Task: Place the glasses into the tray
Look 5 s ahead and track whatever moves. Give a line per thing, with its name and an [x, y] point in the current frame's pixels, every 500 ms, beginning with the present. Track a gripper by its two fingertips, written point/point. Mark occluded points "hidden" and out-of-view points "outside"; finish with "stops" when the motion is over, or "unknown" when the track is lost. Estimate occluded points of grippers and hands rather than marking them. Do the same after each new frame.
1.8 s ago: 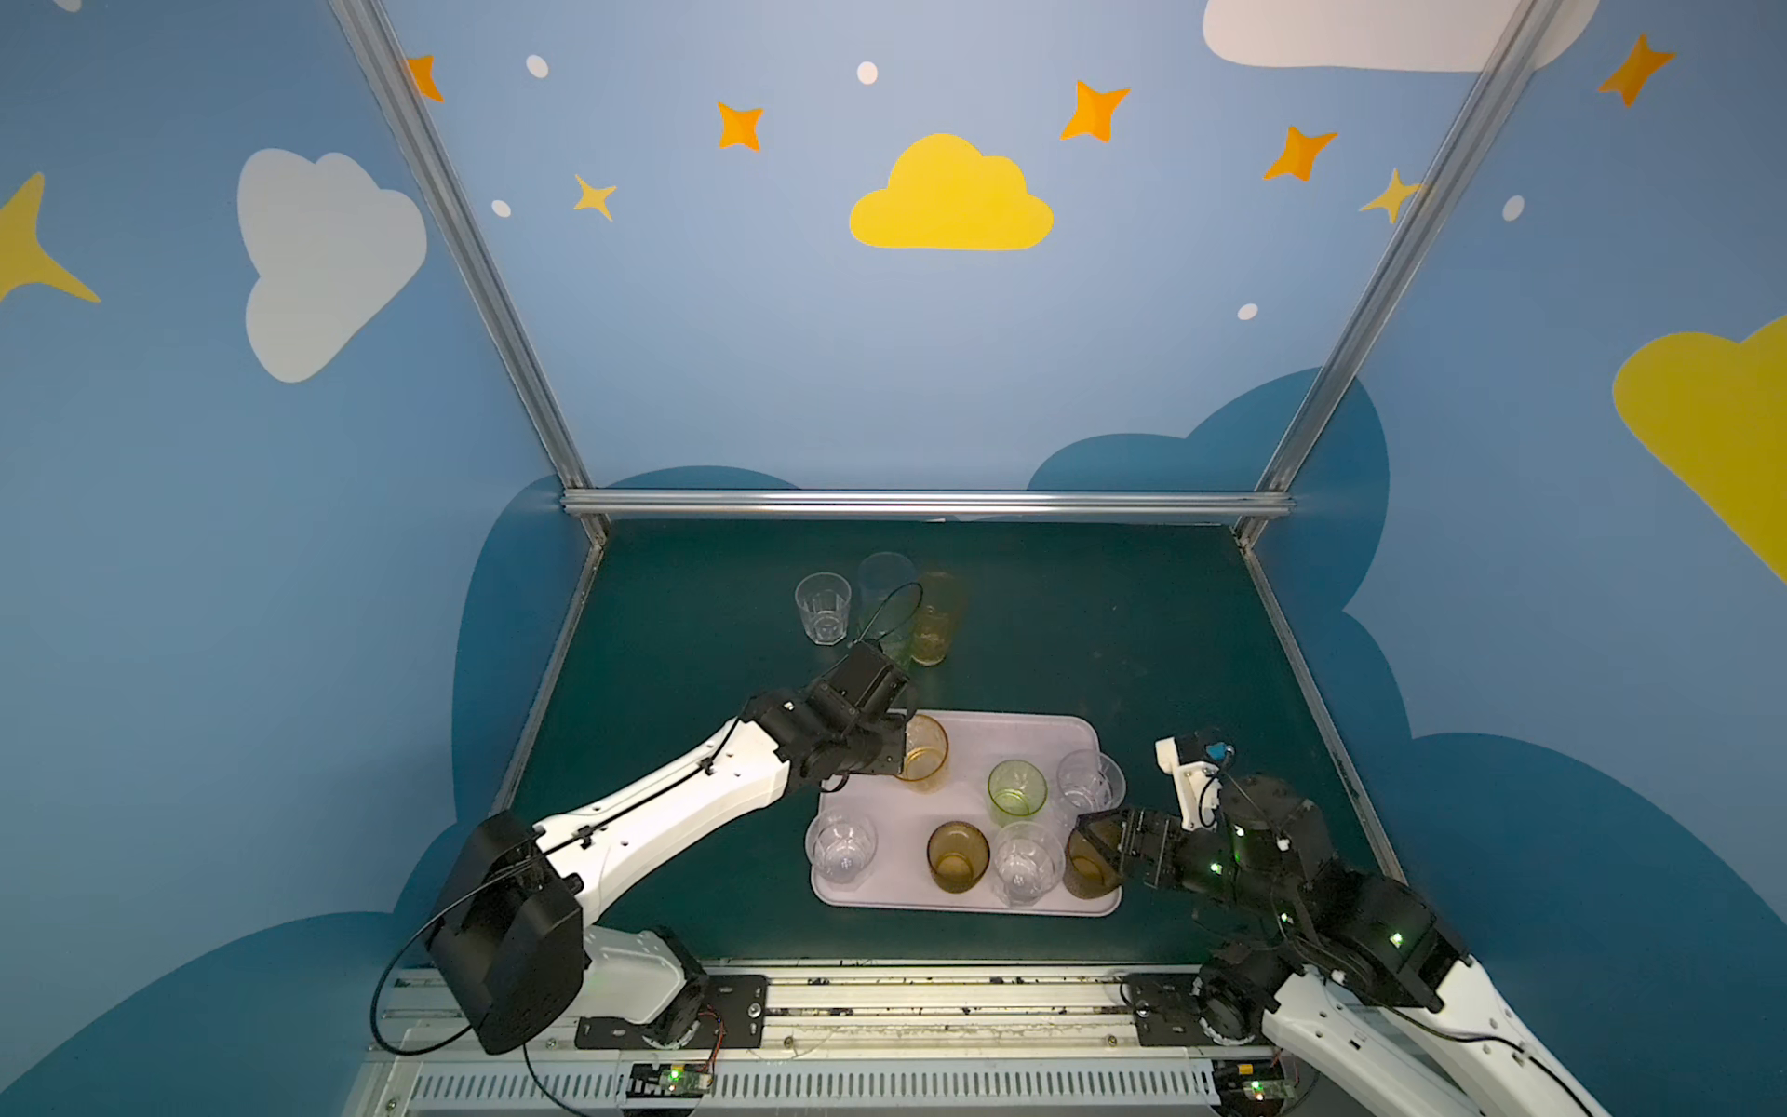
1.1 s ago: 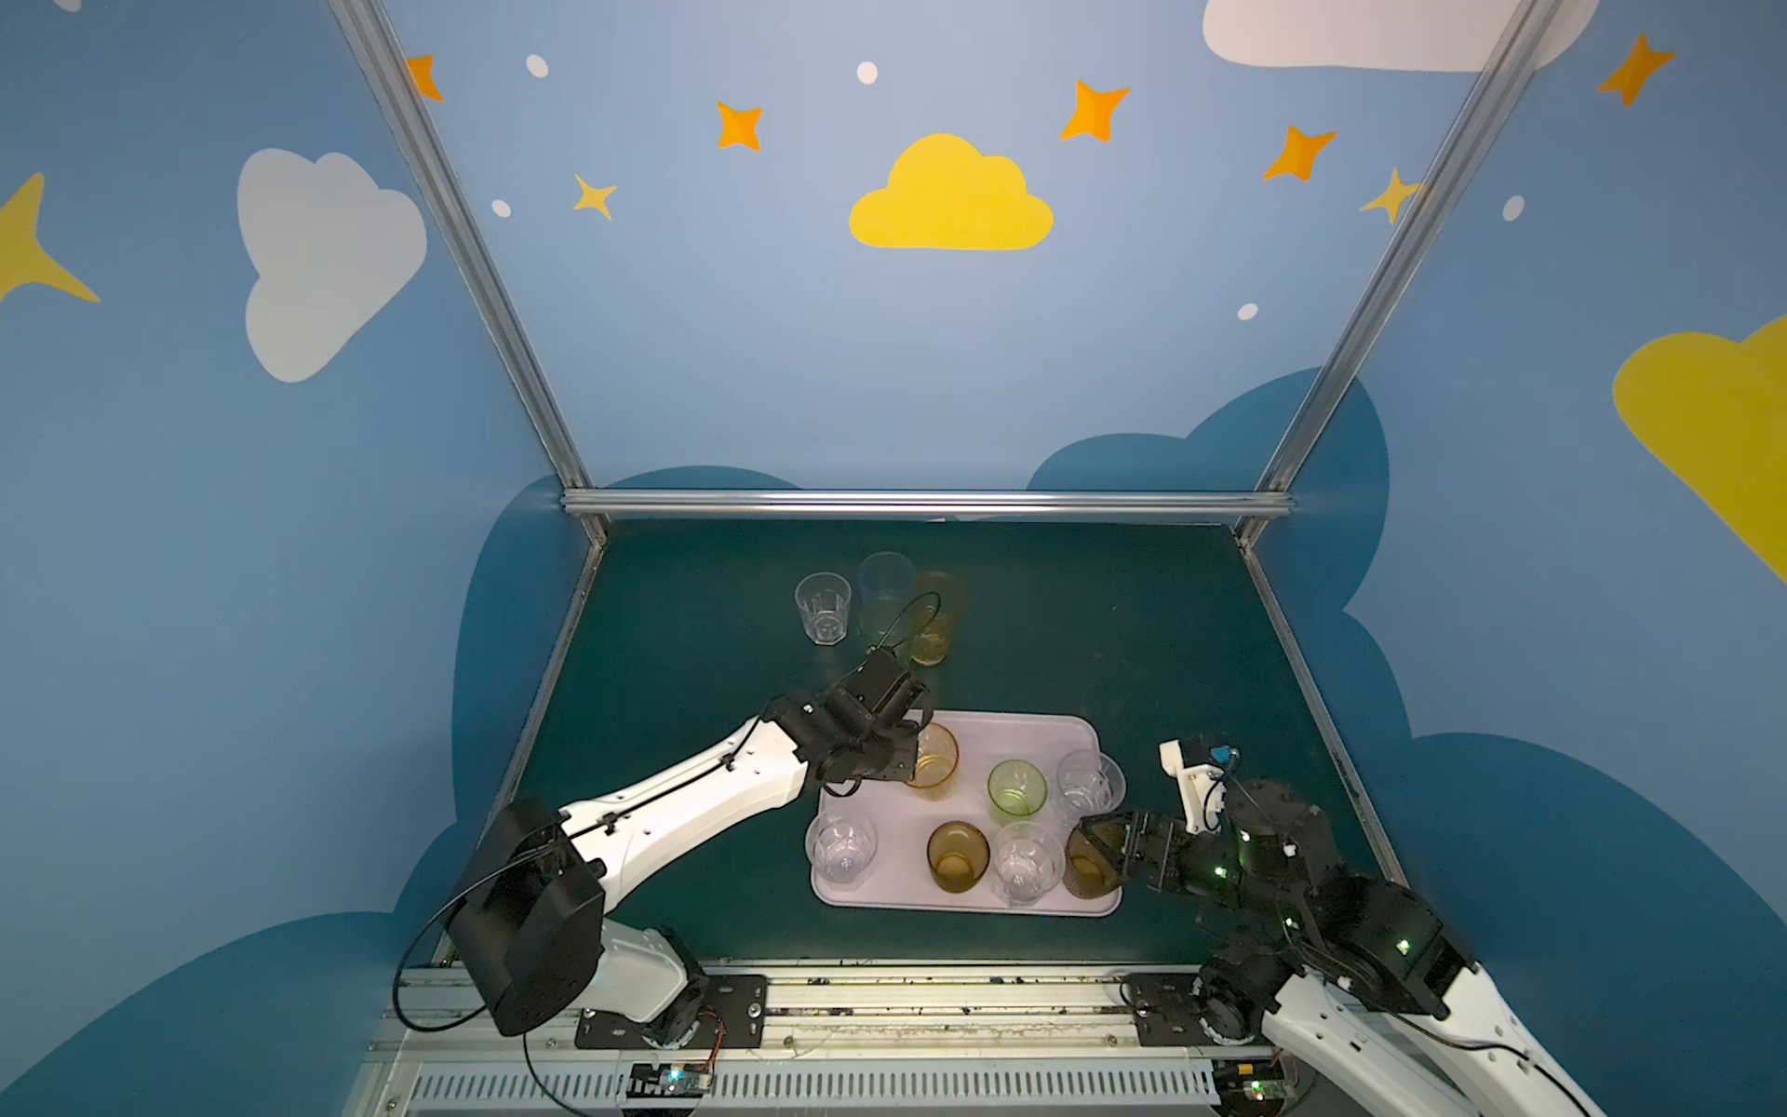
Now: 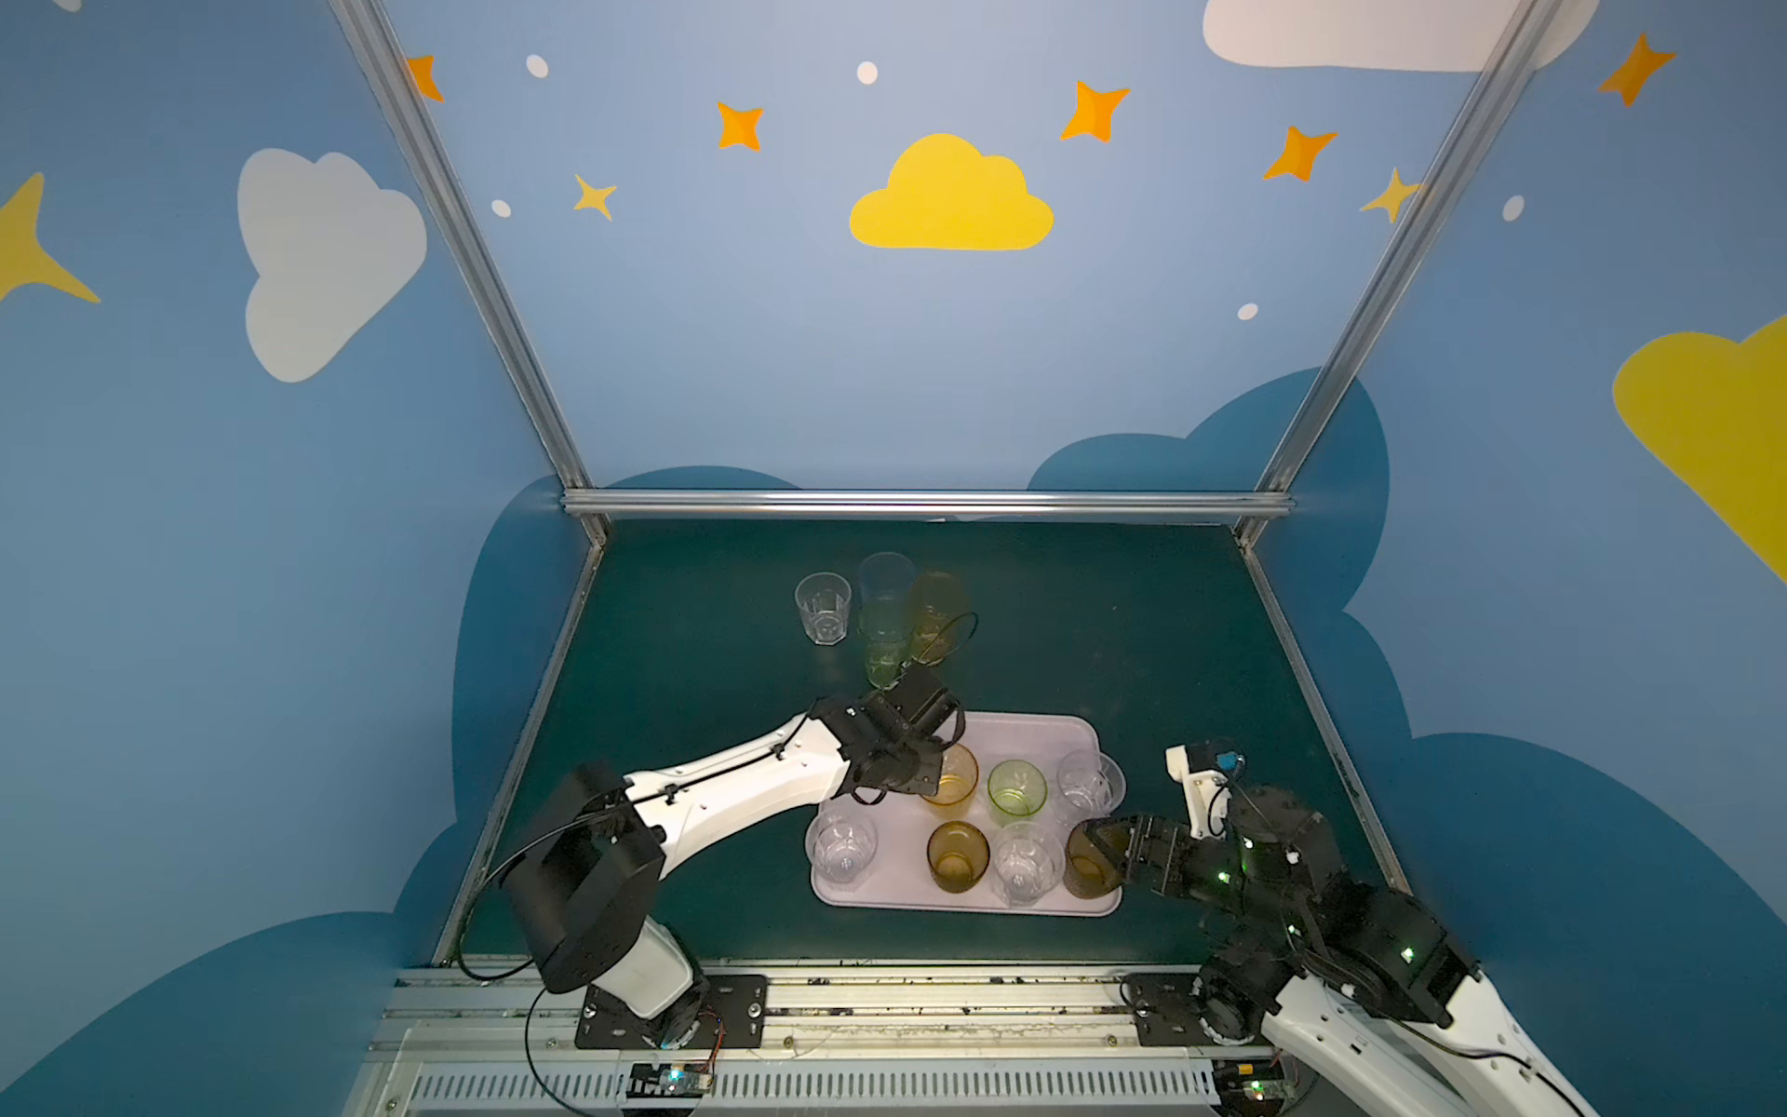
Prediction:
robot's left gripper: [918, 769]/[918, 769] [923, 772]/[930, 774] [906, 759]/[943, 770] [871, 715]/[944, 736] [819, 684]/[893, 691] [776, 663]/[849, 657] [717, 652]/[785, 630] [715, 605]/[778, 583] [754, 584]/[793, 573] [772, 601]/[798, 594] [795, 601]/[812, 598]

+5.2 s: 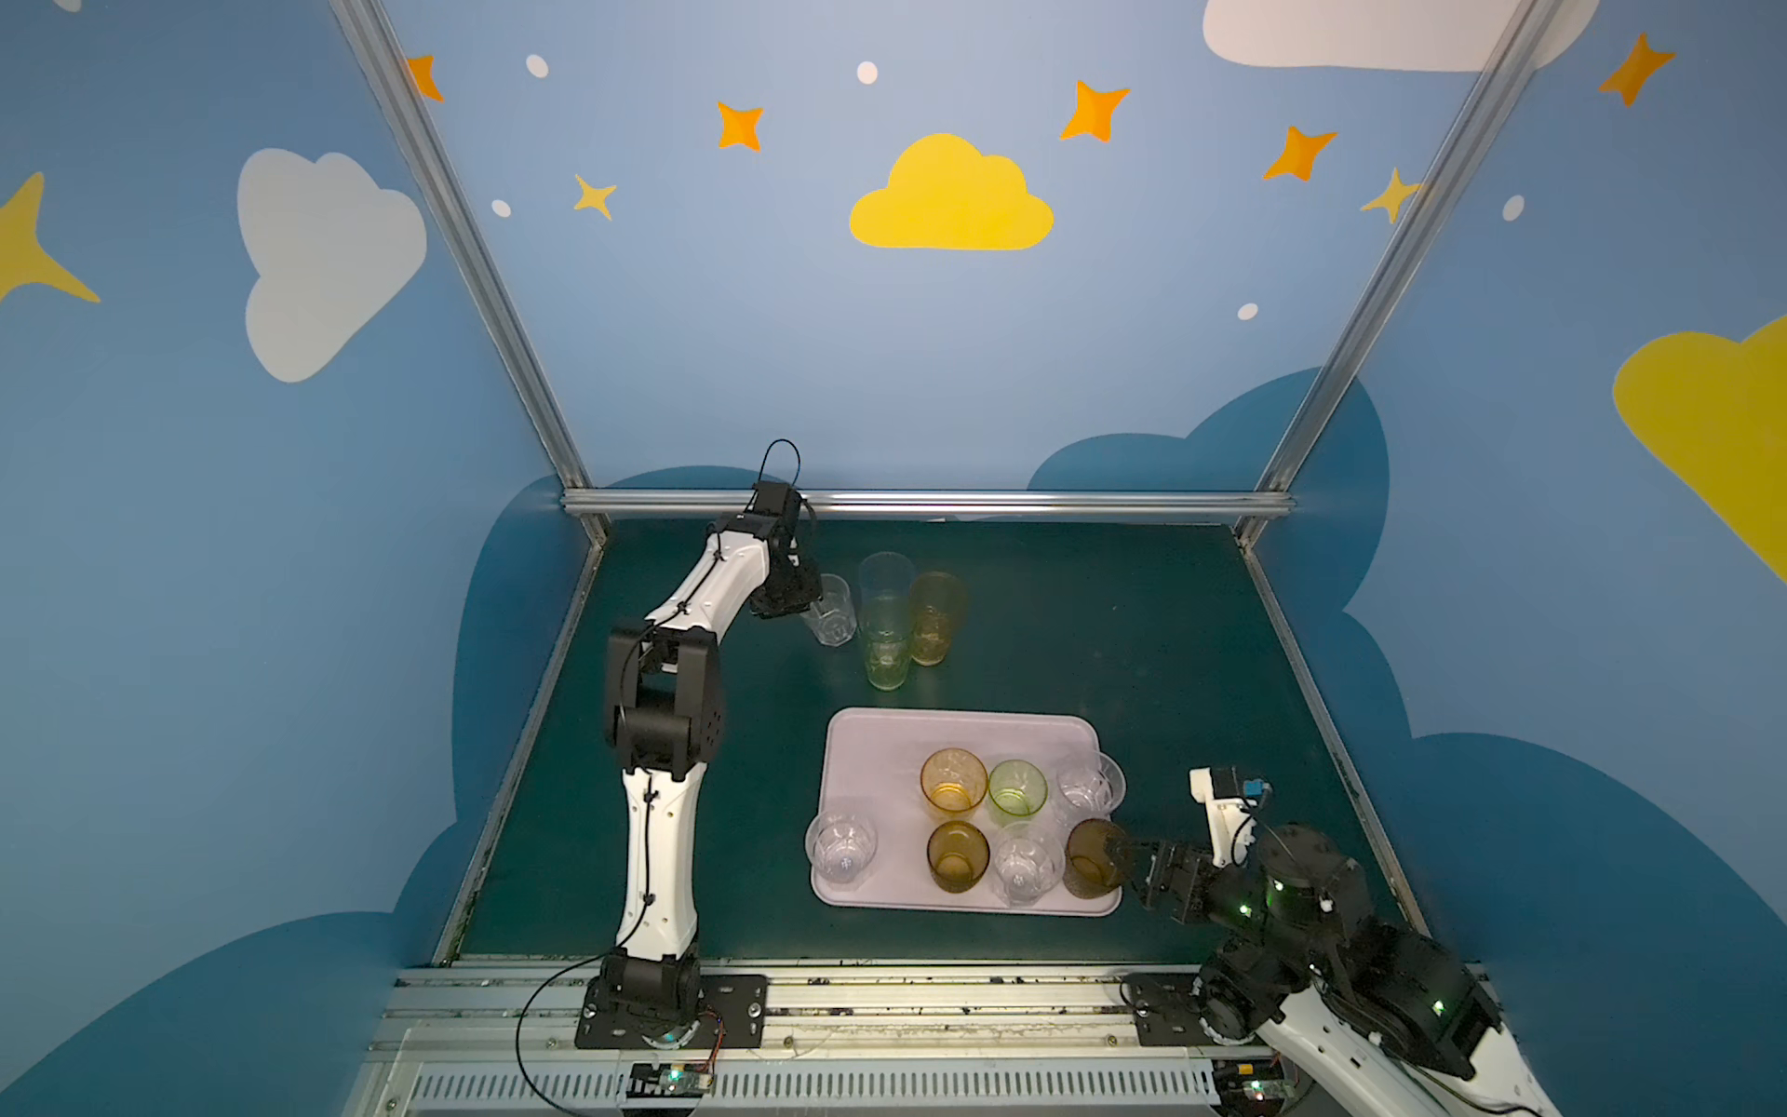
clear faceted glass: [826, 609] [818, 612] [793, 617] [779, 645] [788, 669] [802, 693] [817, 716] [839, 737] [841, 749] stops
robot's left gripper: [803, 606]/[805, 606] [792, 608]/[794, 608] [765, 618]/[766, 618] [749, 647]/[750, 647] [761, 693]/[762, 693] [766, 715]/[768, 714] [790, 724]/[792, 724] [812, 742]/[814, 742] [813, 752]/[815, 752] [819, 761]/[821, 761] [820, 767]/[822, 767]
robot's right gripper: [1108, 840]/[1151, 842] [1109, 840]/[1151, 842] [1109, 841]/[1151, 843] [1119, 843]/[1159, 844] [1114, 843]/[1156, 847] [1101, 820]/[1146, 826] [1075, 796]/[1118, 804] [1066, 786]/[1109, 795] stops

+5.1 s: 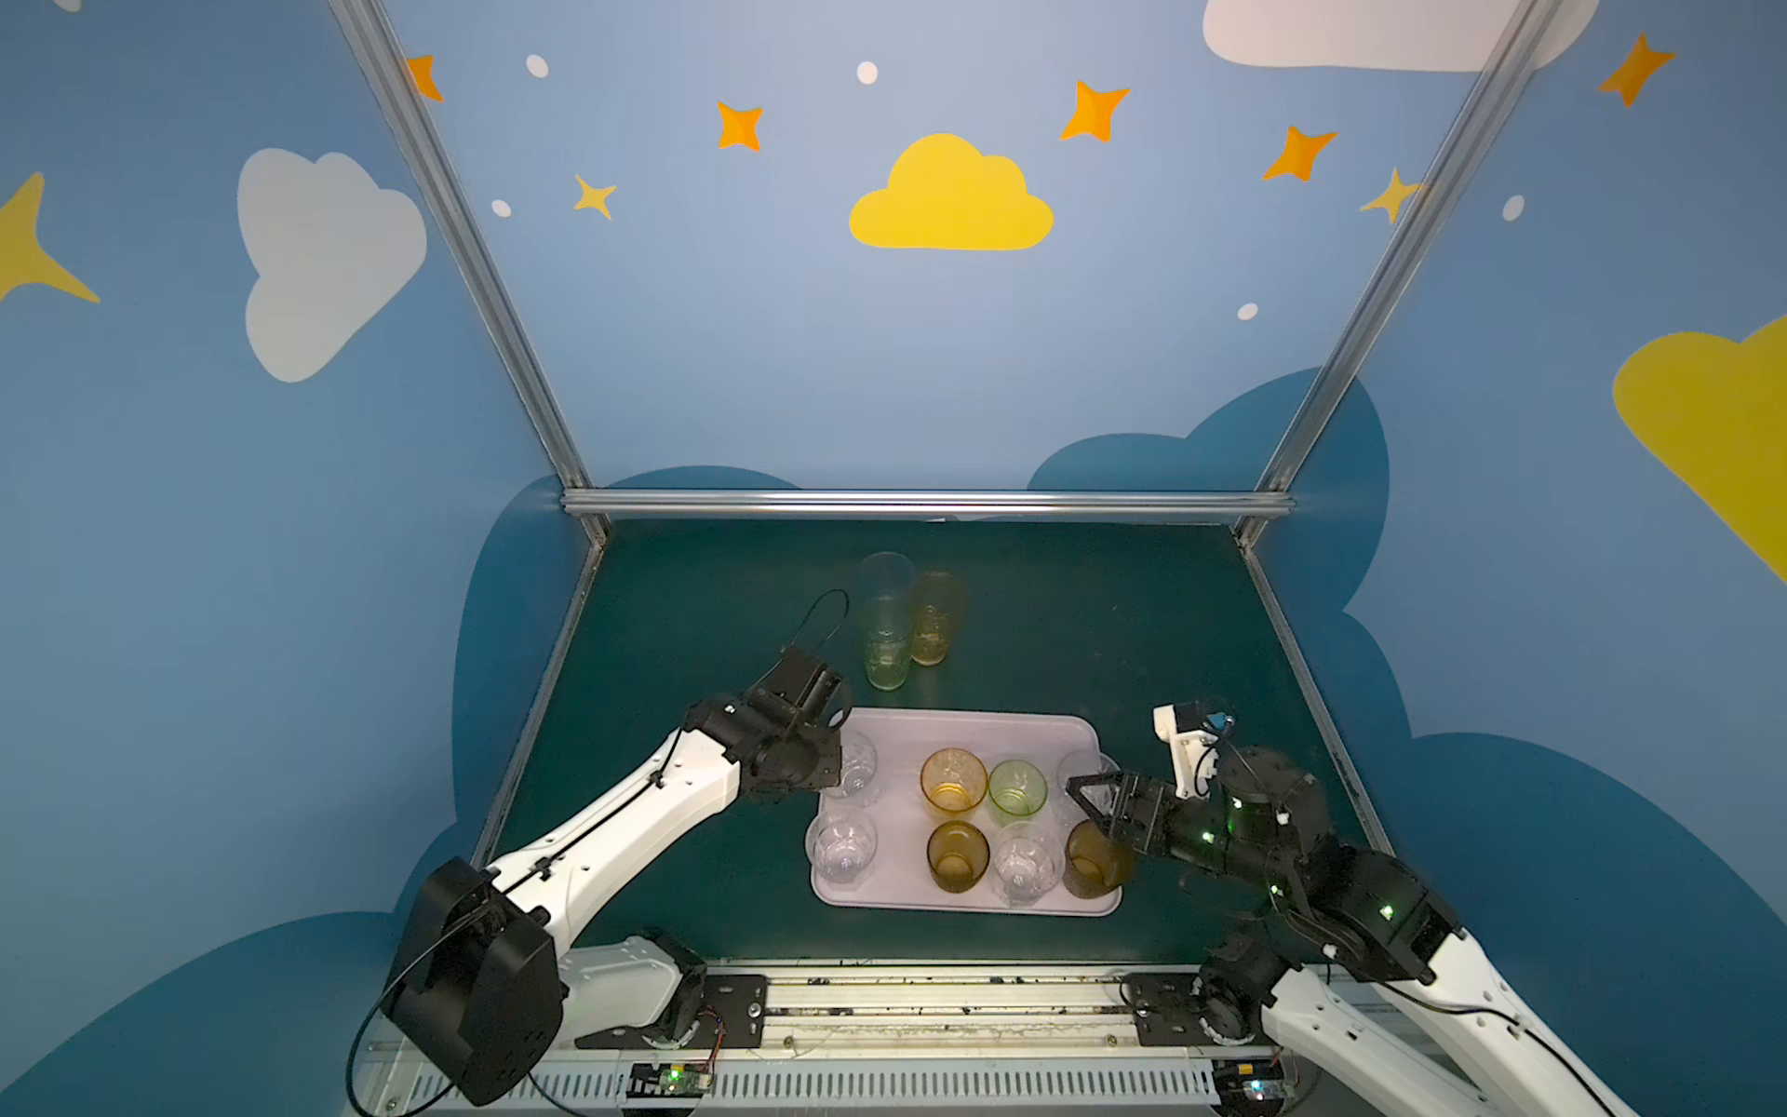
robot's left gripper: [821, 769]/[822, 769] [821, 772]/[823, 772] [820, 781]/[822, 781] [818, 787]/[825, 787] [816, 774]/[836, 776] [797, 755]/[855, 762] [786, 741]/[859, 748] [748, 731]/[824, 739] [705, 763]/[781, 765] [727, 763]/[799, 768] [731, 764]/[802, 769]
robot's right gripper: [1070, 782]/[1111, 792] [1067, 790]/[1109, 801] [1070, 788]/[1111, 800] [1071, 791]/[1112, 803] [1072, 790]/[1114, 803] [1076, 793]/[1118, 807] [1080, 795]/[1123, 809] [1063, 751]/[1112, 762] [1014, 689]/[1064, 699] [971, 618]/[1014, 630] [962, 589]/[984, 594]

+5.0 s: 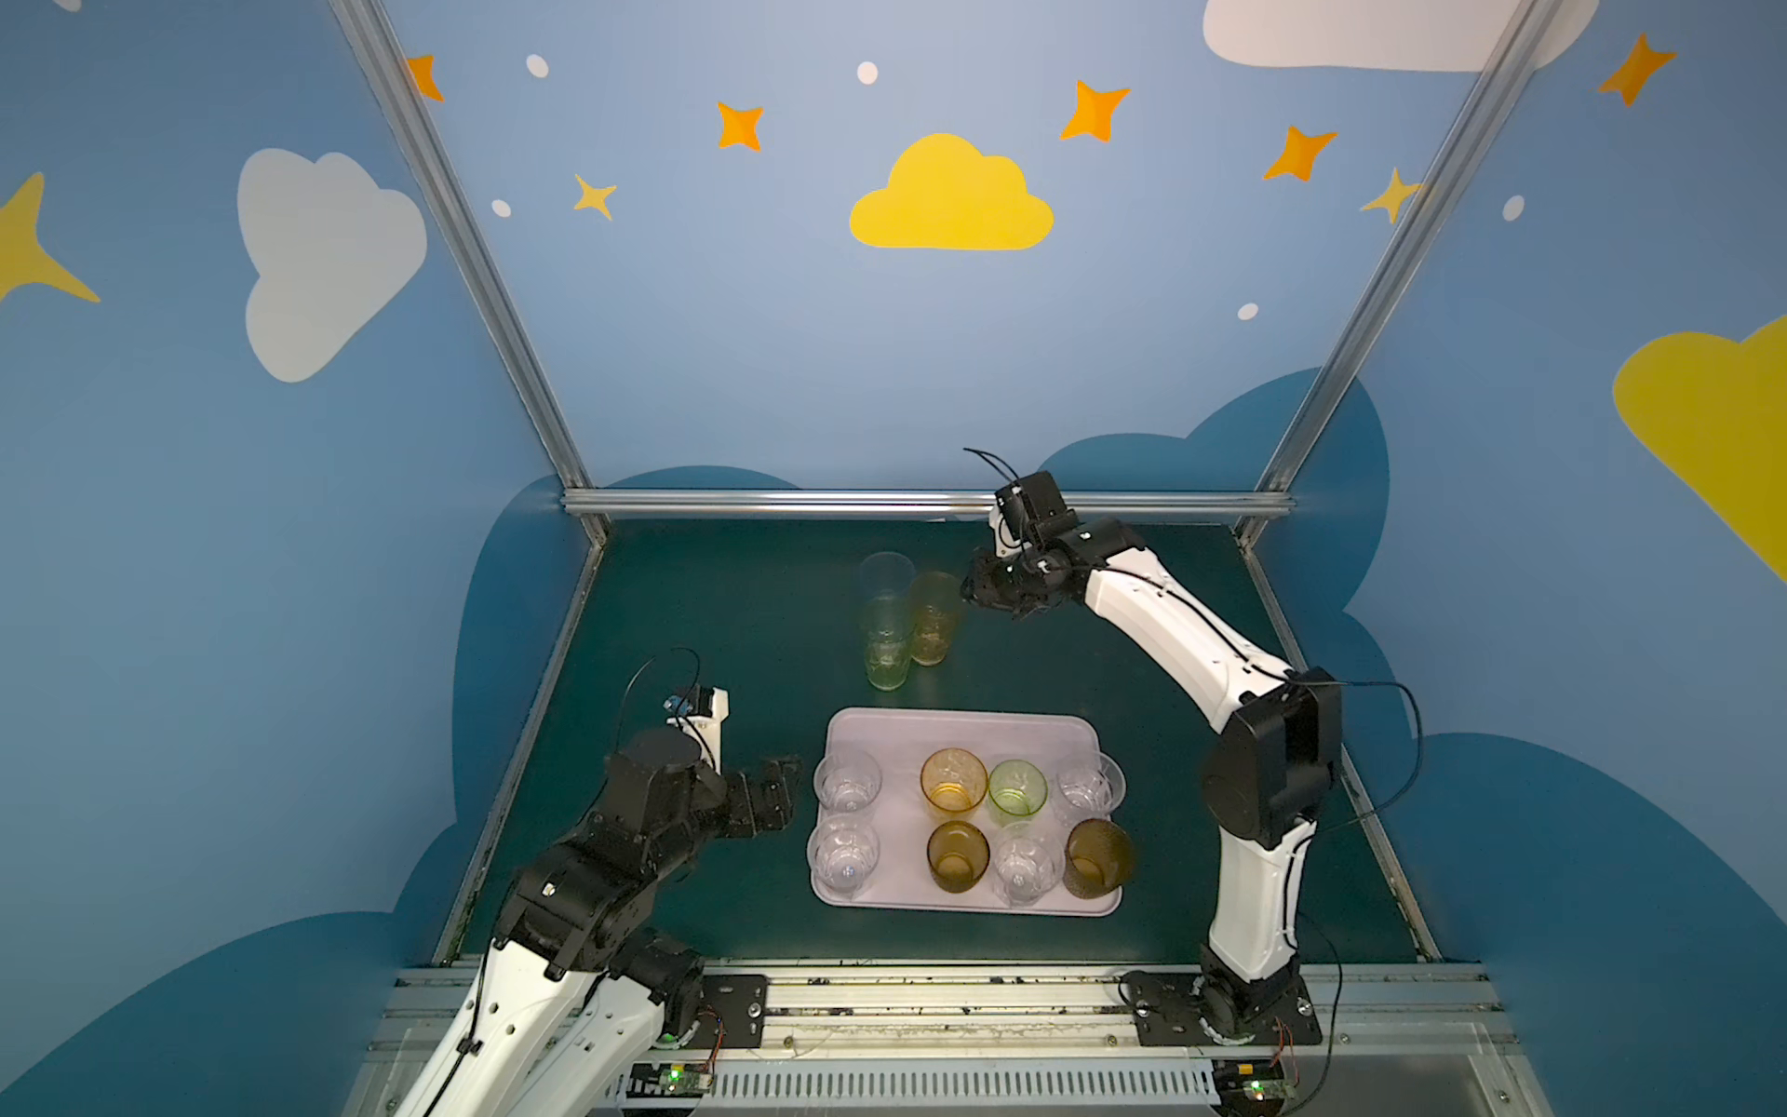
tall amber glass: [933, 617] [933, 617] [936, 621] [941, 623] [949, 623] [983, 634] [1019, 648] [1043, 670] [1065, 698] [1075, 712] [1075, 713]
robot's right gripper: [962, 590]/[984, 594] [960, 602]/[974, 604] [962, 606]/[970, 607] [974, 608]/[974, 608] [987, 610]/[987, 610] [1021, 619]/[1021, 619] [1062, 634]/[1062, 634] [1095, 651]/[1095, 651] [1109, 688]/[1109, 688] [1114, 705]/[1114, 705] [1113, 705]/[1113, 705]

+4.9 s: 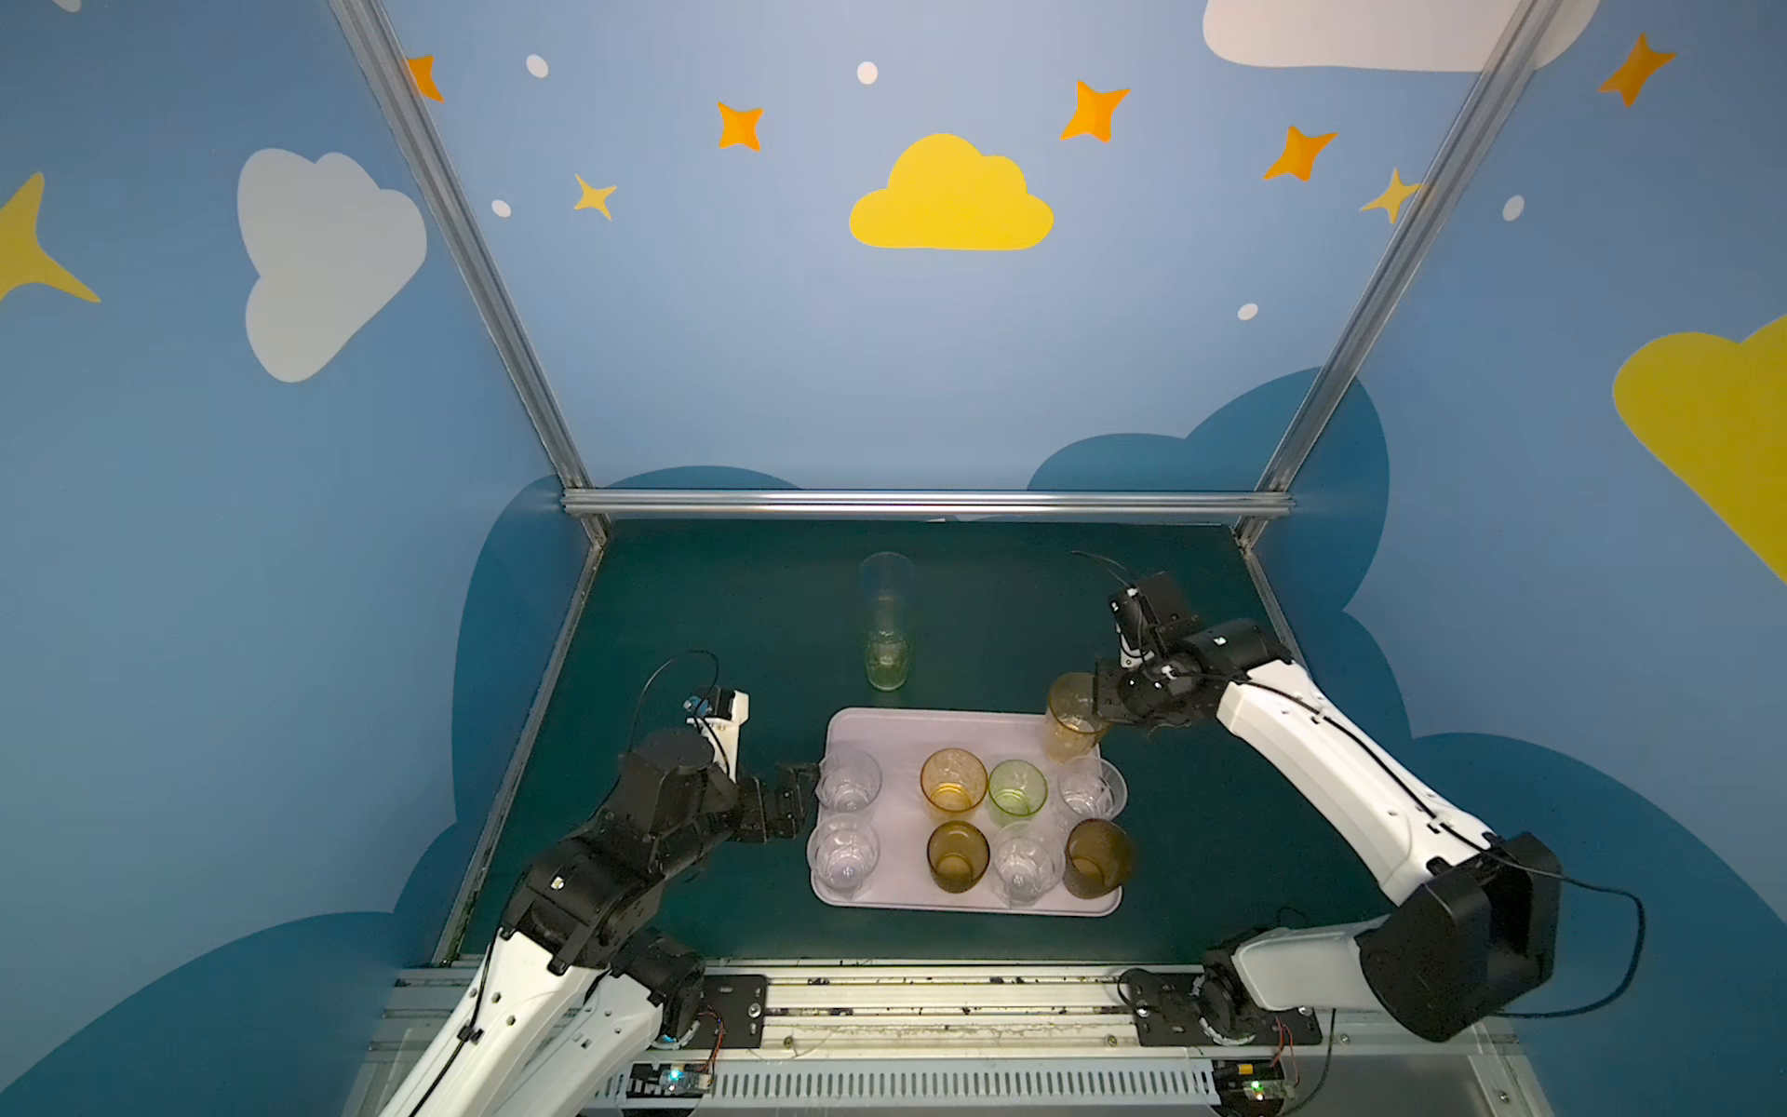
robot's left gripper: [751, 766]/[820, 778] [750, 766]/[819, 777] [748, 765]/[818, 776] [745, 766]/[815, 776] [741, 766]/[812, 774] [765, 731]/[837, 729] [802, 692]/[869, 686] [834, 642]/[870, 637] [853, 627]/[875, 624] stops
robot's right gripper: [1114, 703]/[1114, 703] [1093, 705]/[1124, 709] [1086, 691]/[1146, 699] [1079, 686]/[1138, 695] [1076, 700]/[1129, 707] [1079, 720]/[1128, 724] [1084, 735]/[1130, 736] [1092, 746]/[1137, 748] [1090, 751]/[1135, 754] [1091, 756]/[1136, 761] [1095, 762]/[1141, 768]

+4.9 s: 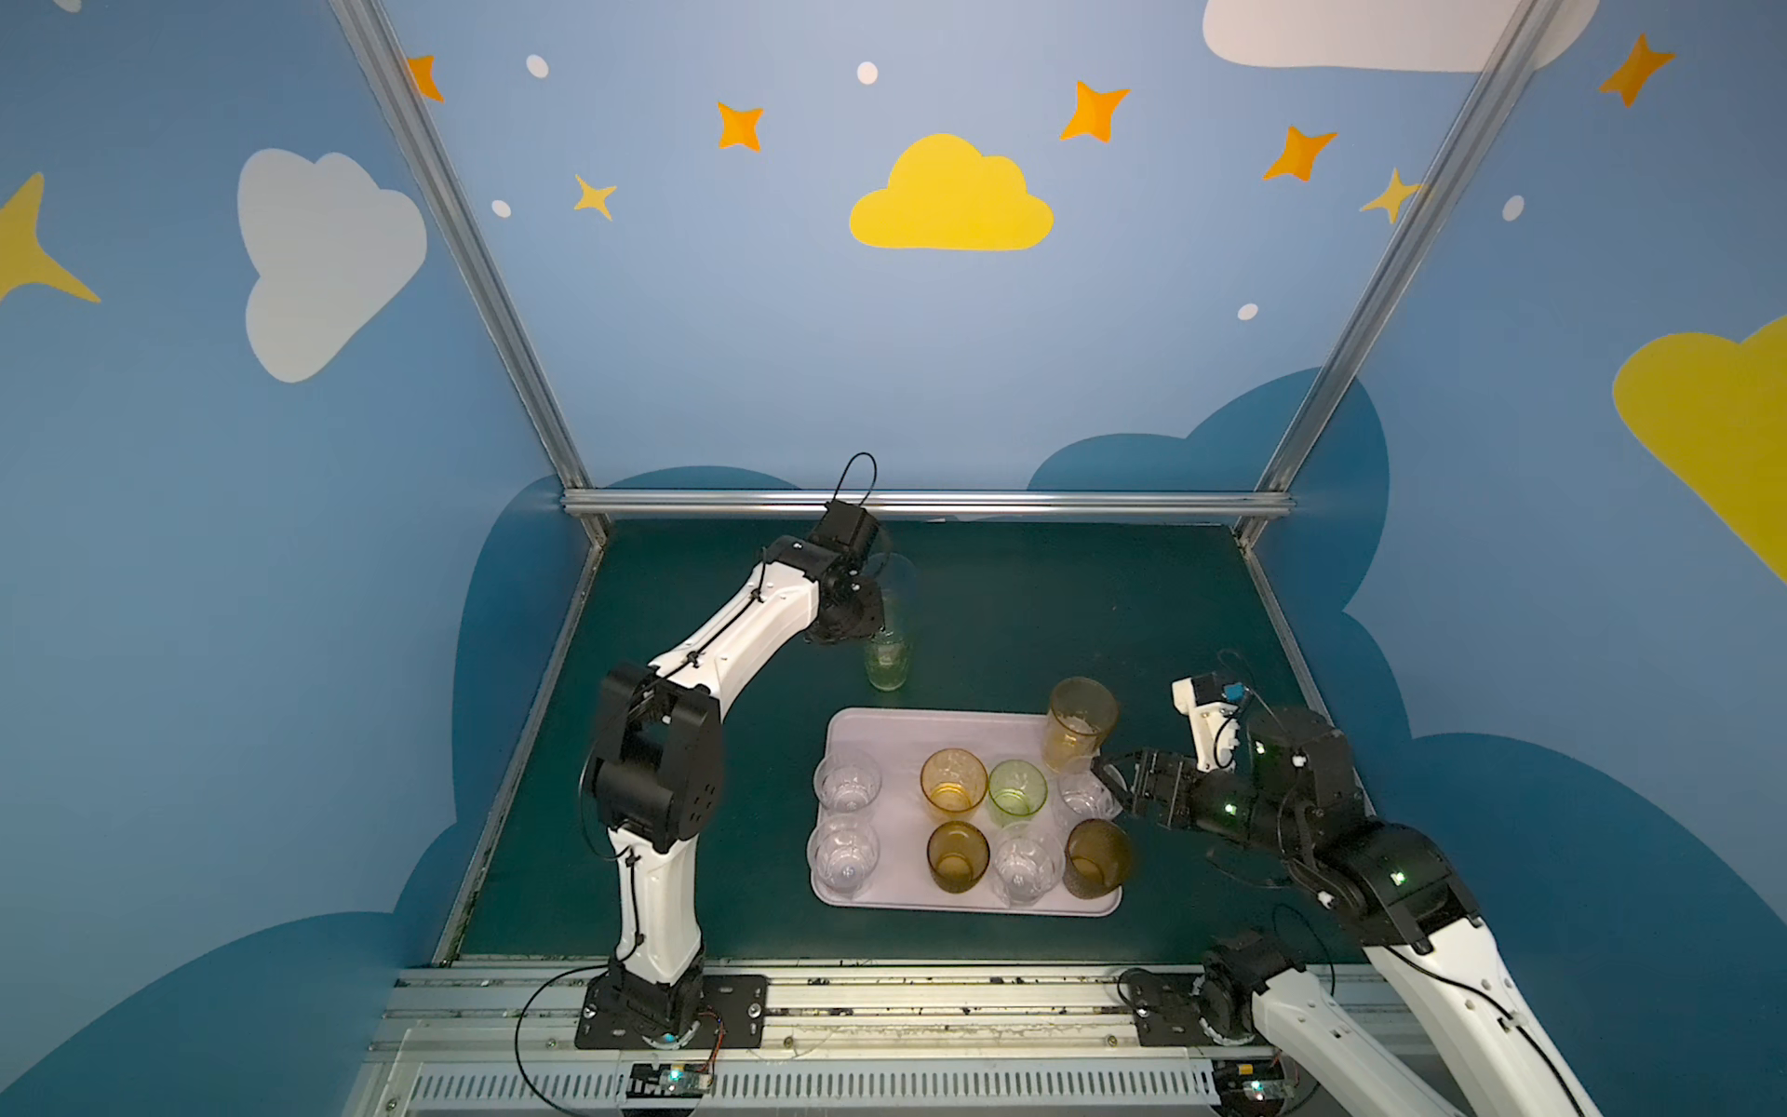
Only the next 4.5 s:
tall green glass: [885, 648] [885, 648] [890, 646] [896, 644] [913, 648] [944, 670] [965, 689] [977, 705] stops
robot's left gripper: [853, 630]/[867, 629] [863, 635]/[873, 635] [866, 643]/[868, 643] [863, 637]/[864, 637] [880, 645]/[881, 645] [909, 669]/[910, 669] [933, 686]/[934, 686] [948, 704]/[949, 704] stops

